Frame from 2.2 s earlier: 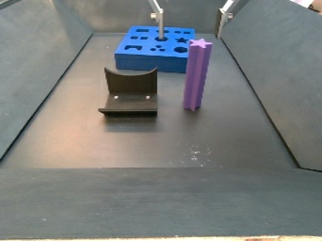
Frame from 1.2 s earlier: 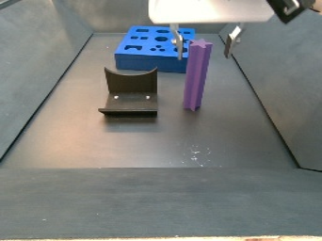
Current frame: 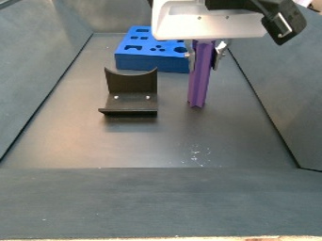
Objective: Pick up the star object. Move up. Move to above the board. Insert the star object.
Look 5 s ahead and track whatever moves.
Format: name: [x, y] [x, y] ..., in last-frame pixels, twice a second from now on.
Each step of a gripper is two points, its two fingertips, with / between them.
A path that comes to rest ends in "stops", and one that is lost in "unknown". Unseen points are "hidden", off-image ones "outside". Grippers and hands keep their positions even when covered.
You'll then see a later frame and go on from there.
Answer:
purple star peg: [201, 73] [202, 66] [206, 47] [211, 26] [218, 5] [211, 2] [196, 0] hidden hidden hidden [179, 0]
gripper: [194, 69]/[211, 68] [195, 63]/[212, 62] [197, 44]/[216, 43] [206, 12]/[227, 13] outside outside outside outside outside outside outside

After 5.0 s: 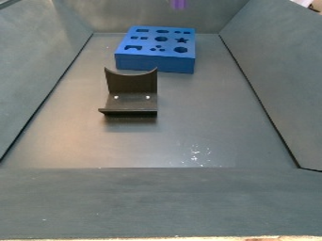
purple star peg: [179, 0] [181, 5] [183, 10] [183, 15] [183, 19] [185, 19] [186, 23] [188, 27] [189, 29] stops
gripper: outside outside outside outside [177, 2]/[191, 2] [178, 6]/[191, 6] [180, 13]/[193, 14] [182, 18]/[195, 19] [183, 20]/[196, 22] stops

